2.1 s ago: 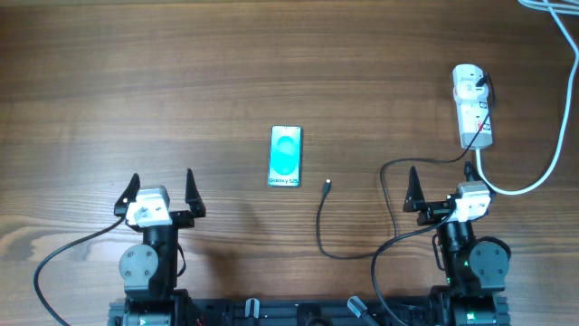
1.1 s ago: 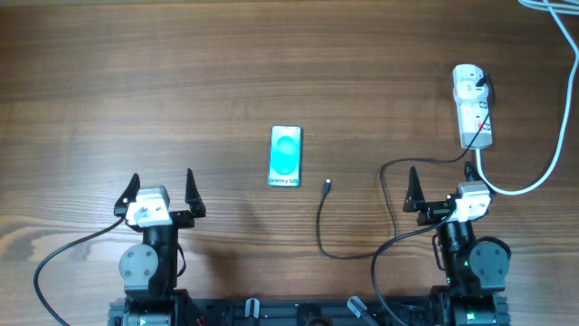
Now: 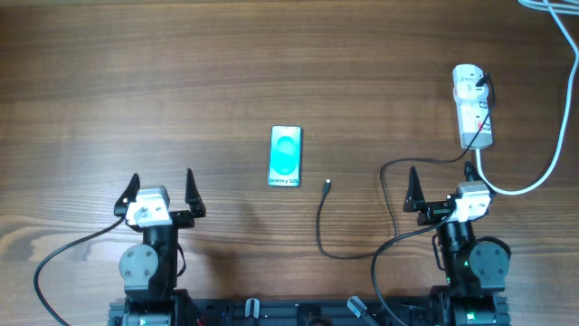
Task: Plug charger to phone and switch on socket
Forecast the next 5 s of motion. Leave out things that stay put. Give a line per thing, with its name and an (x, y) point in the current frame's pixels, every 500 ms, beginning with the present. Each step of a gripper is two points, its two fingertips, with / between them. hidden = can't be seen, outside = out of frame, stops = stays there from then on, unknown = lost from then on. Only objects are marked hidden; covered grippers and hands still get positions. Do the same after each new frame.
robot's left gripper: (139, 175)/(189, 171) (139, 175)/(189, 171) (139, 175)/(189, 171) (202, 166)/(245, 199) (190, 149)/(232, 178) (231, 125)/(261, 130) (249, 138)/(297, 140) (257, 143)/(302, 135) (260, 139)/(304, 134) (266, 146)/(307, 145) (267, 148)/(307, 149)

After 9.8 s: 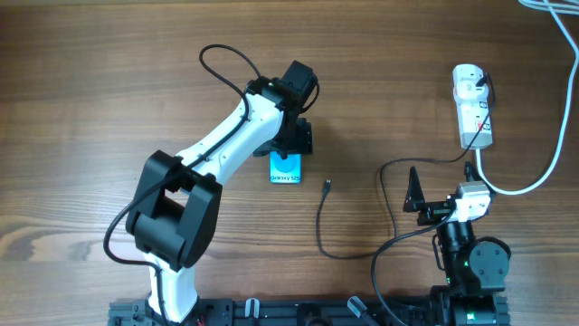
phone with turquoise screen: (286, 153) (284, 163) (284, 163) (284, 163) (284, 163) (285, 163) (281, 169) (291, 175) (296, 165) (297, 143) (290, 123)
robot's left gripper: (270, 151)/(302, 150) (270, 160)/(301, 159) (267, 161)/(307, 159) (268, 165)/(308, 166) (269, 165)/(302, 165) (270, 165)/(300, 165) (266, 172)/(296, 172) (277, 178)/(307, 177) (292, 183)/(320, 173) (305, 159)/(320, 137) (282, 131)/(286, 102)

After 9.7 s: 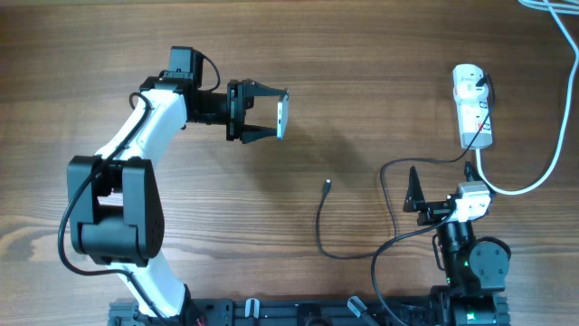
robot's right gripper: (413, 168)/(464, 163) (413, 168)/(464, 163) (413, 168)/(464, 163) (413, 168)/(464, 163) (413, 168)/(464, 163) (392, 178)/(430, 165) (383, 191)/(402, 171) (372, 155)/(404, 149) (369, 171)/(411, 169) (340, 165)/(386, 159) (285, 168)/(335, 150)

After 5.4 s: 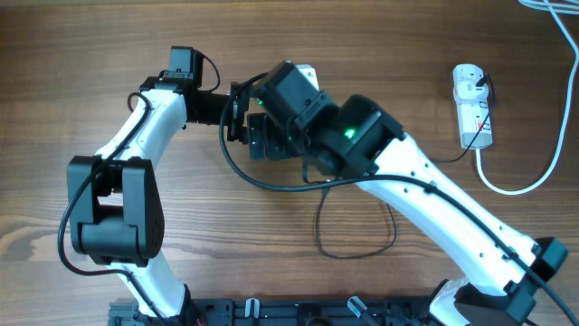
robot's right gripper: (257, 133)/(310, 128) (265, 122)/(299, 122) (276, 113)/(299, 113) (279, 113)/(296, 114) (280, 114)/(292, 114) (281, 115)/(289, 115) (283, 115)/(286, 115) (283, 115)/(285, 115) (299, 112)/(300, 114) (293, 106)/(293, 107) (282, 106)/(282, 108)

